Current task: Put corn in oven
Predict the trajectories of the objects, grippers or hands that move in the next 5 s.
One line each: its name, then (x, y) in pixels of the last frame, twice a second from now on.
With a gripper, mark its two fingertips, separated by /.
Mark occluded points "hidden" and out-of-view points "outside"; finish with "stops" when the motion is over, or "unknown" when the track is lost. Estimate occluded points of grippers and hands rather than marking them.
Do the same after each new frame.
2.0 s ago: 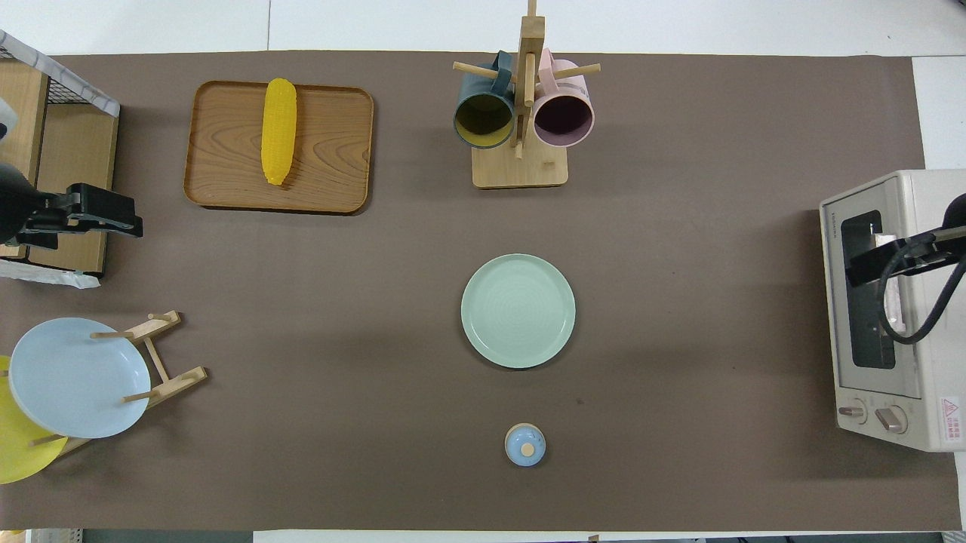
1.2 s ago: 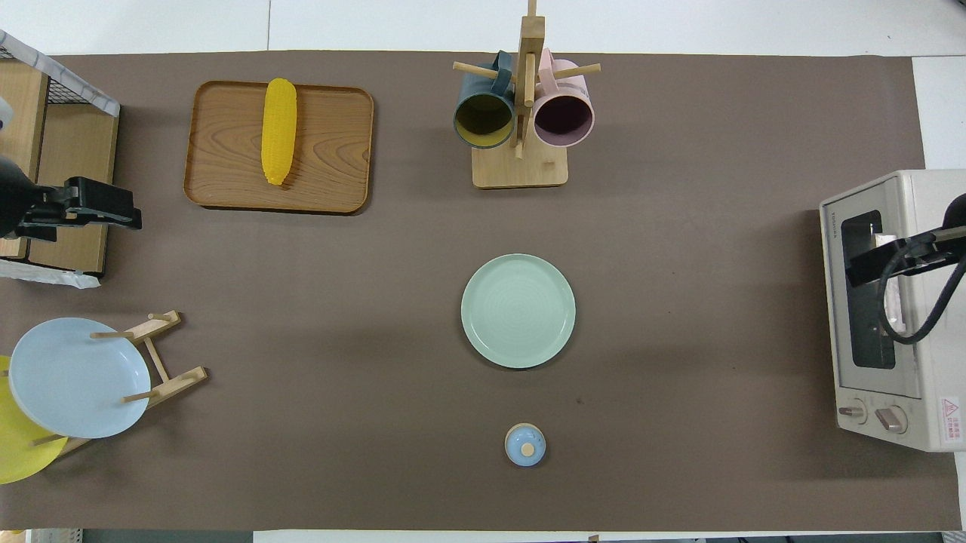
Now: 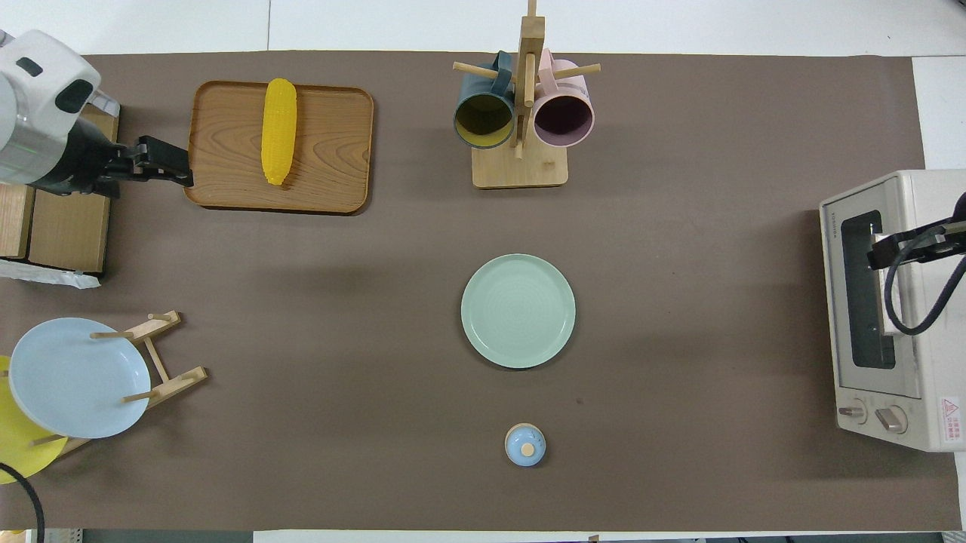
yellow corn cob: (279, 131) (279, 131) (279, 131) (279, 131) (279, 131) (279, 131) (279, 131) (282, 132) (346, 202) (449, 278) (506, 314)
toaster oven door with glass window: (871, 287) (871, 287) (871, 287) (871, 287) (871, 287) (869, 287) (843, 288) (812, 291) (795, 293) (788, 294) (785, 295)
robot's left gripper: (184, 175)/(115, 186) (244, 137)/(186, 147) (274, 118)/(221, 126) (283, 119)/(231, 125) (297, 129)/(247, 133) (301, 127)/(251, 129) (298, 127)/(260, 129) (299, 127)/(270, 129) (348, 178)/(313, 185) (472, 262)/(436, 269) (525, 301)/(492, 305)
robot's right gripper: (915, 251)/(874, 259) (876, 271)/(875, 271) (870, 282)/(869, 282) (877, 282)/(876, 282) (903, 286)/(902, 286) (896, 285)/(895, 286) (842, 284)/(841, 284) (780, 280)/(779, 280) (742, 279)/(742, 279) (732, 281)/(732, 281) (729, 282)/(728, 282)

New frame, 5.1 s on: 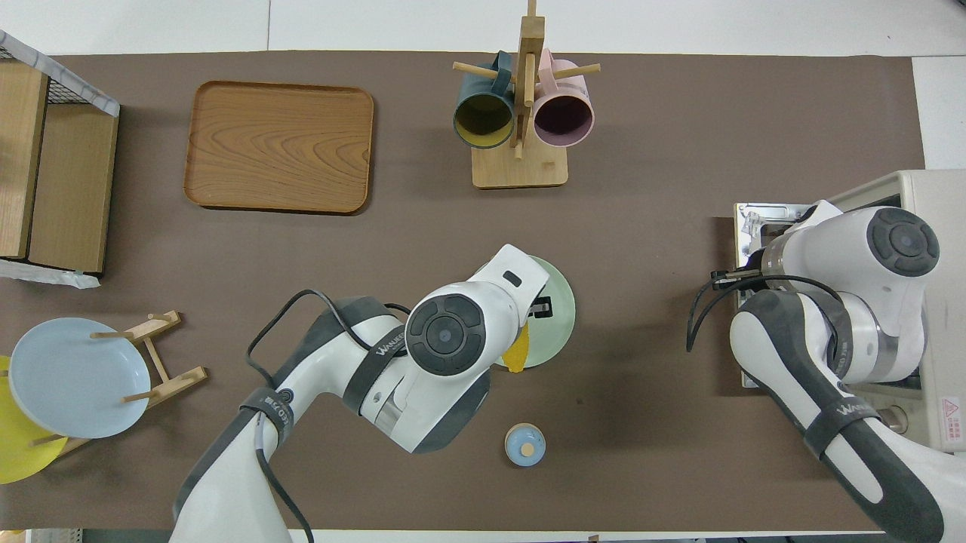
yellow corn cob: (510, 317) (514, 313) (513, 311) (513, 311) (513, 311) (513, 311) (513, 310) (513, 309) (525, 300) (602, 252) hidden
pale green plate: (518, 311) (518, 311) (518, 311) (518, 311) (518, 311) (518, 311) (517, 310) (517, 308) (525, 299) (586, 255) hidden
robot's left gripper: (529, 302)/(496, 306) (535, 304)/(504, 307) (540, 300)/(491, 306) (459, 250)/(401, 261) (314, 205)/(252, 219) (182, 219)/(112, 227) (163, 234)/(88, 239) (163, 239)/(87, 245) (161, 236)/(84, 241) (167, 236)/(91, 241) (156, 233)/(78, 238)
robot's right gripper: (727, 282)/(727, 282) (717, 285)/(717, 285) (703, 274)/(692, 276) (735, 254)/(681, 260) (687, 253)/(626, 258) (543, 274)/(481, 275) (486, 286)/(431, 290) (477, 303)/(448, 306) (469, 305)/(466, 305) (542, 254)/(540, 255) (655, 257)/(654, 257)

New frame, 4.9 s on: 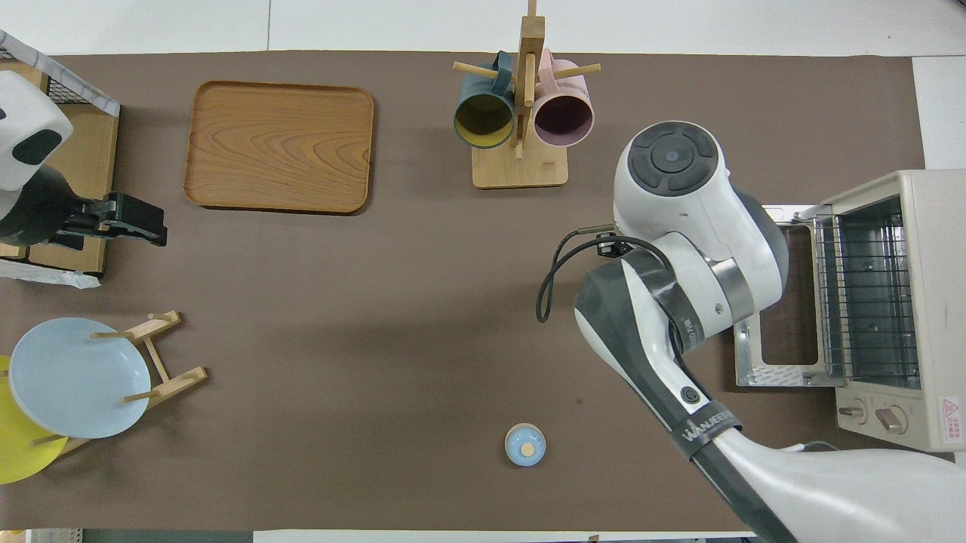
yellow corn cob: hidden (818, 279) (875, 284) hidden hidden (857, 303) (857, 303) (857, 303) (860, 302) hidden hidden
toaster oven door with glass window: (782, 296) (782, 296) (782, 296) (782, 296) (782, 296) (782, 296) (782, 296) (782, 296) (784, 295) (811, 291) (858, 287)
robot's right gripper: (645, 254)/(643, 254) (745, 263)/(744, 264) (790, 276)/(789, 276) (813, 289)/(811, 289) (818, 289)/(789, 291) (736, 285)/(730, 285) (702, 283)/(701, 283) (702, 291)/(701, 291) (726, 290)/(726, 290) (767, 284)/(766, 284) (864, 280)/(863, 280)

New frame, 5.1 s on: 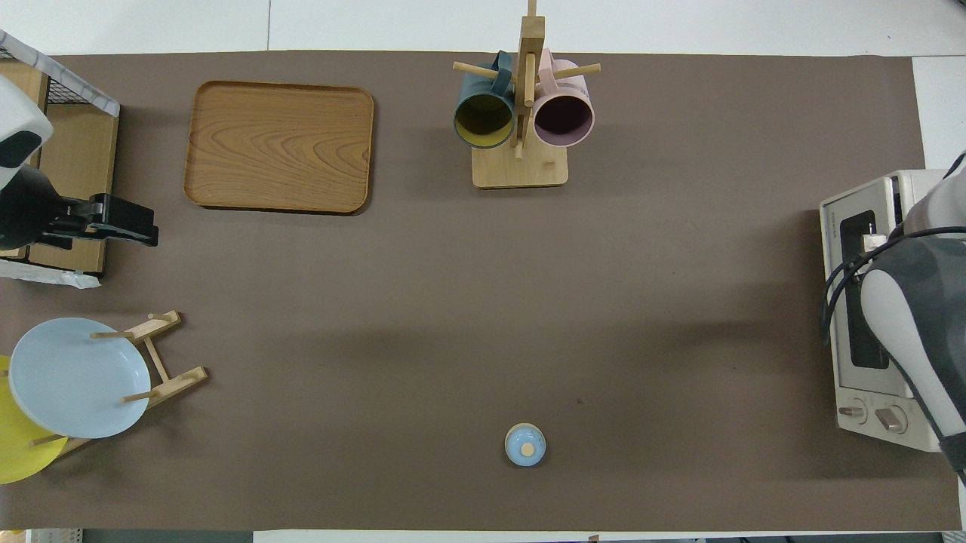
robot's right gripper: (875, 279)/(875, 279) (886, 279)/(885, 280) (885, 278)/(864, 282) (924, 260)/(852, 272) (909, 238)/(832, 254) (857, 244)/(777, 258) (854, 244)/(775, 259) (857, 240)/(777, 255) (866, 238)/(785, 251) (876, 231)/(796, 242) (891, 227)/(809, 237)

